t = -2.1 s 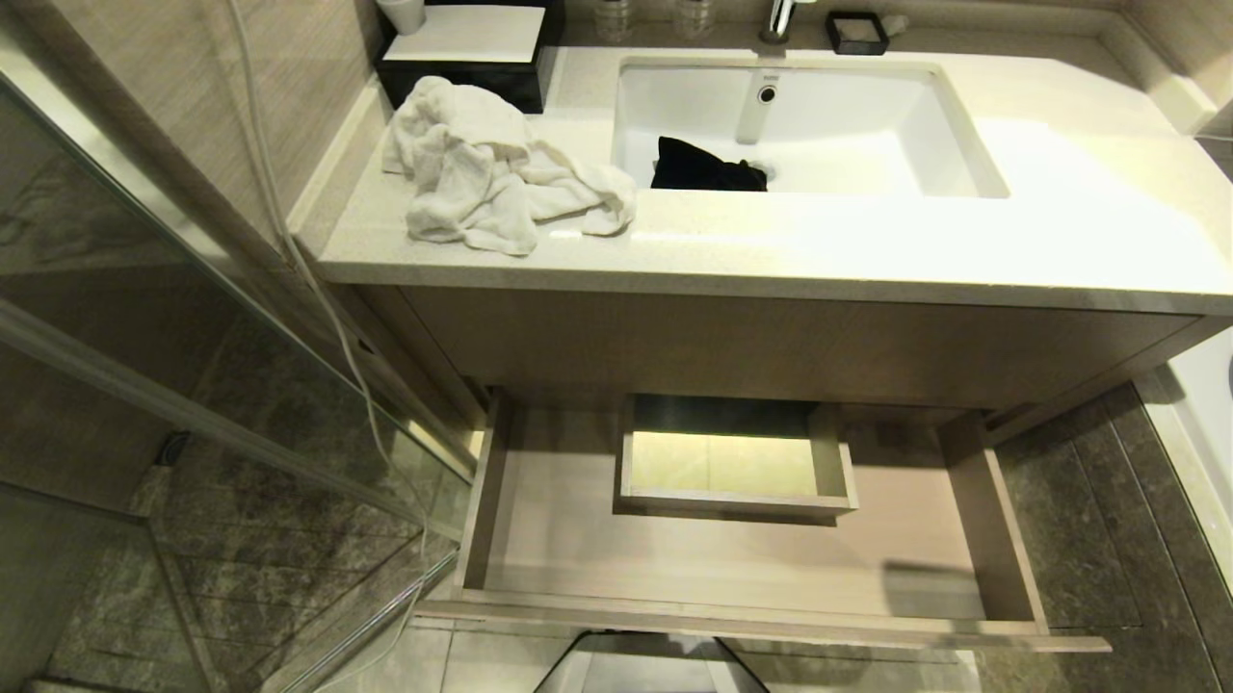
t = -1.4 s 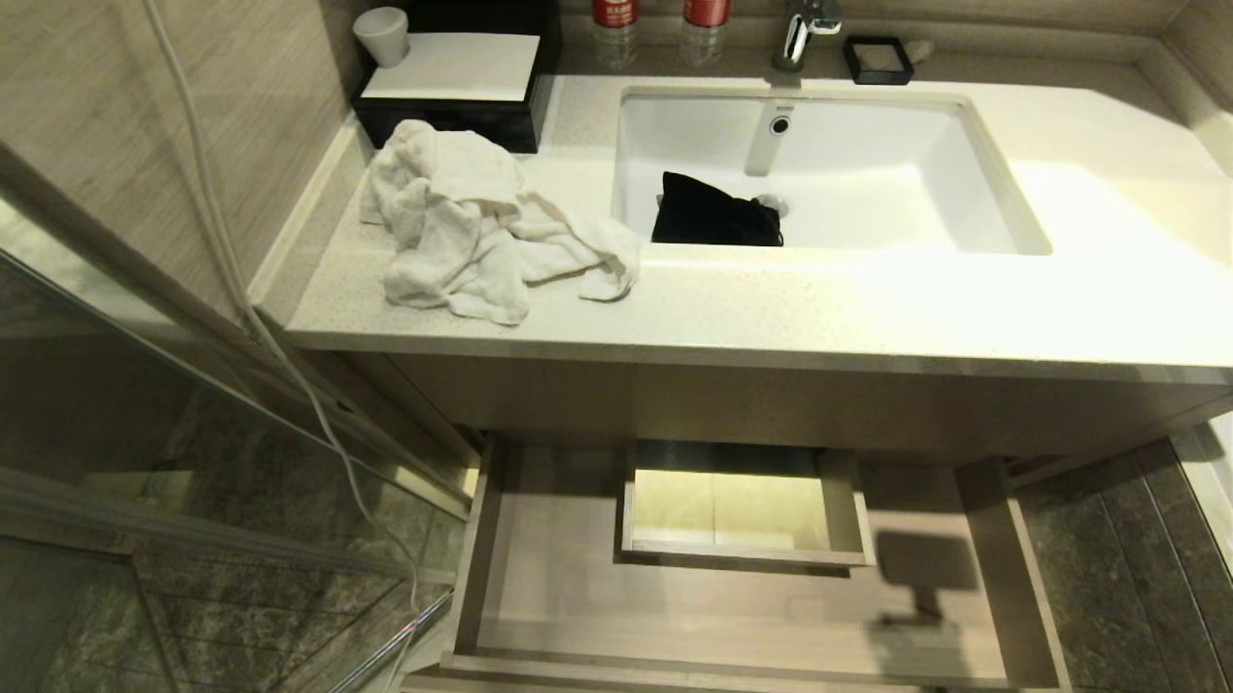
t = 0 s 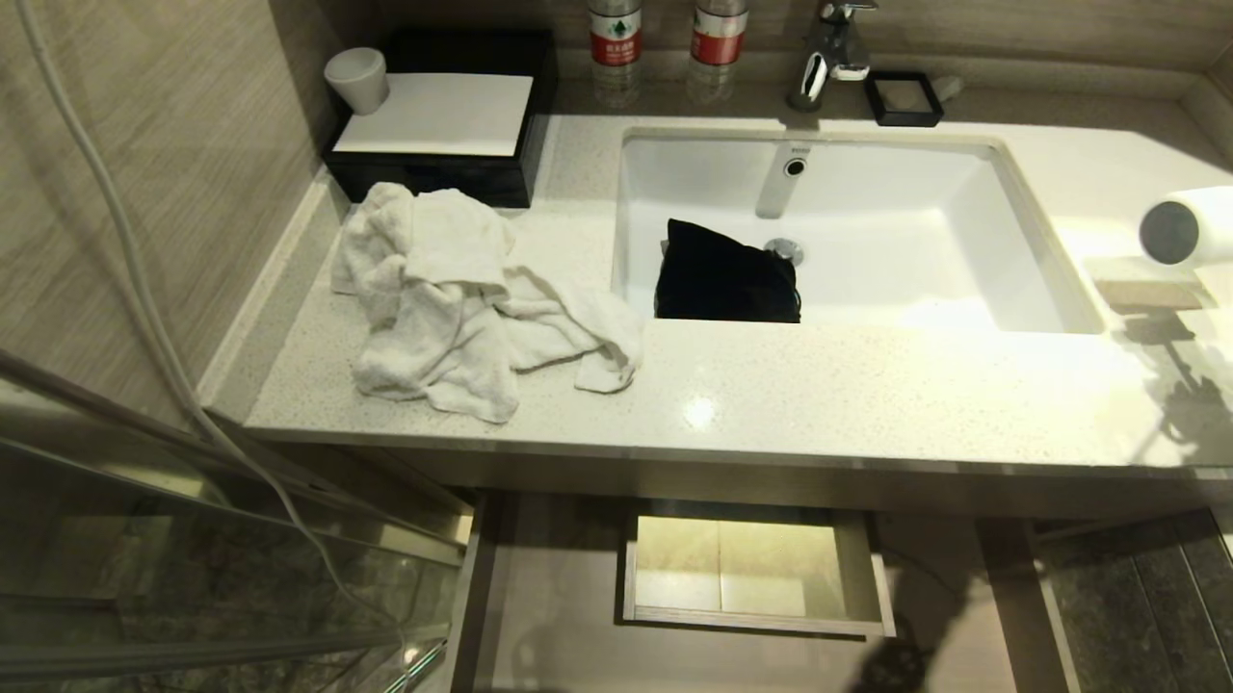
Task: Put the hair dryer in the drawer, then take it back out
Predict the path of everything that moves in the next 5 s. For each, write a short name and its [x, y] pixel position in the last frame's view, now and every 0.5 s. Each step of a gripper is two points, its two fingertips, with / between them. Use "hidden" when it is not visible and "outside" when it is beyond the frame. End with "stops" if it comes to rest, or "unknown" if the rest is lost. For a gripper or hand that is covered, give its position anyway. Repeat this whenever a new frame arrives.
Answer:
white hair dryer: [1204, 235] [1181, 238] [1157, 242] [1154, 243] [1154, 243] [1154, 243] [1154, 243] [1157, 239] [1172, 222] [1177, 194] [1163, 166]
robot's right gripper: outside [1139, 319]/[1183, 300] [1141, 332]/[1206, 299] [1201, 320]/outside outside outside outside outside outside stops

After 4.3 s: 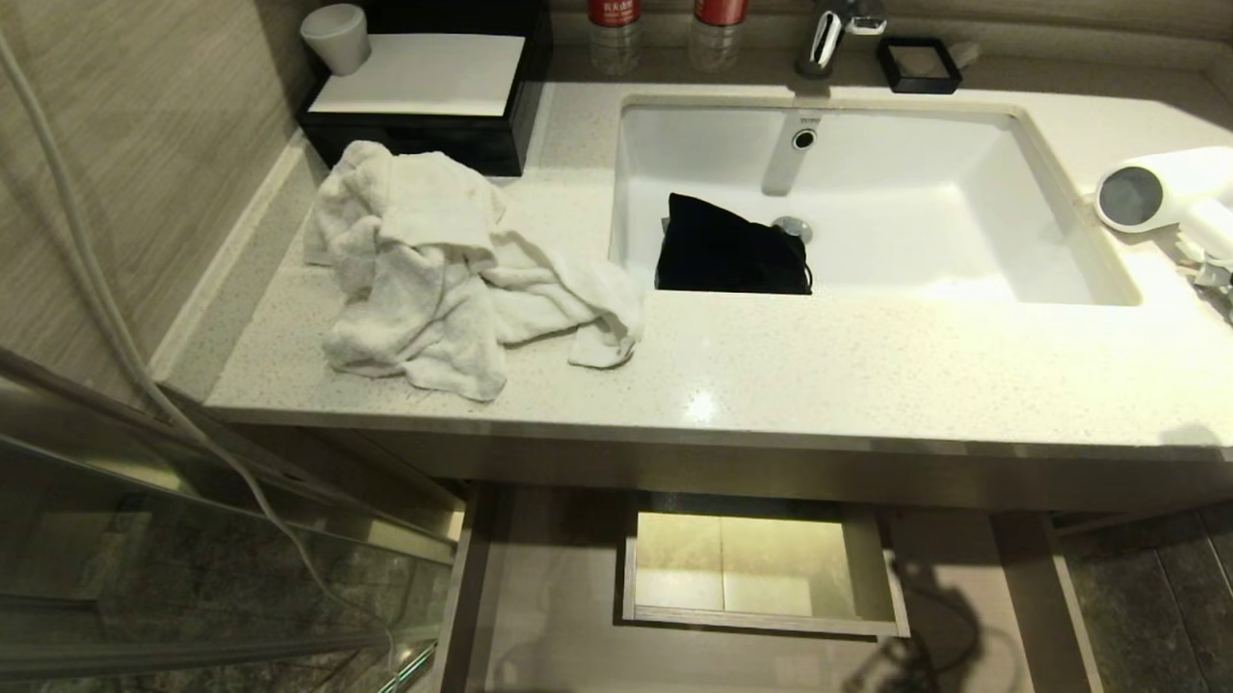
white hair dryer: [1183, 208] [1169, 179] [1156, 150] [1131, 119] [1129, 78] [1169, 25] hidden hidden hidden hidden hidden
light wooden drawer: [767, 602] [765, 592] [763, 581] [758, 548] [757, 525] [764, 517] [774, 508] [785, 499] [792, 507] stops

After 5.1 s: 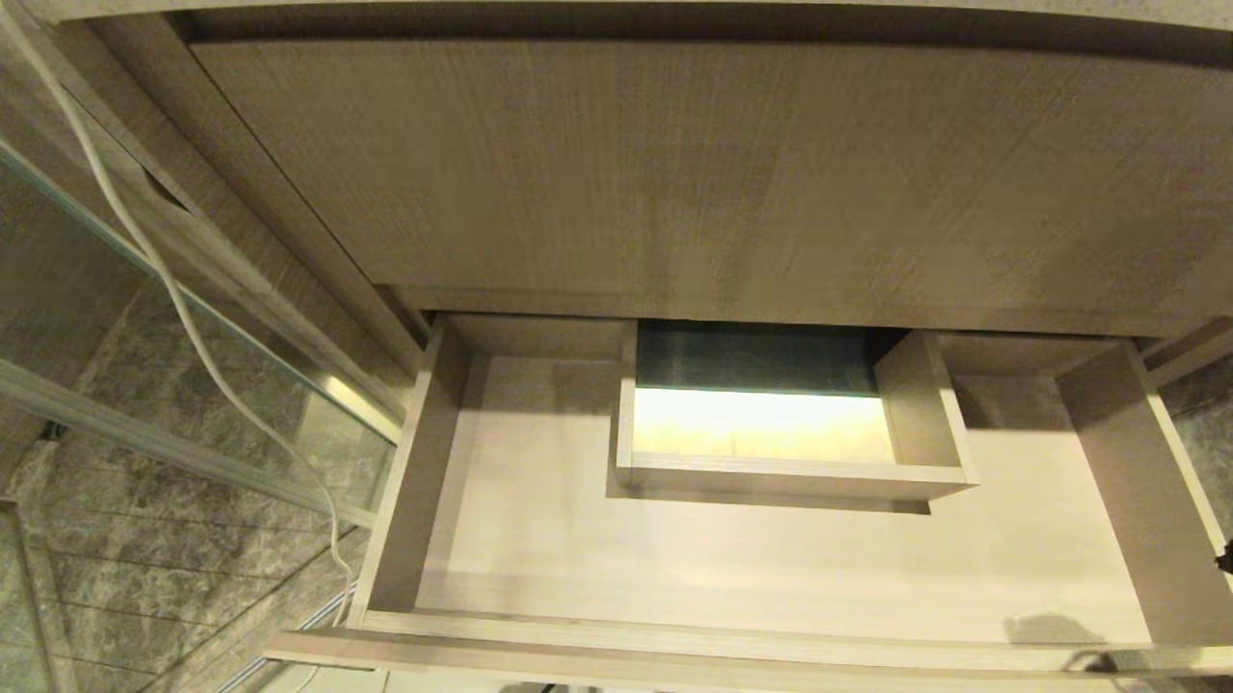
light wooden drawer: [792, 510] [792, 505] [791, 484] [790, 437] [793, 388] [792, 365] stops
robot's right gripper: outside outside [1207, 668]/[1210, 667] [1181, 537]/[1183, 537] [1193, 422]/[1196, 421] outside outside outside outside outside outside

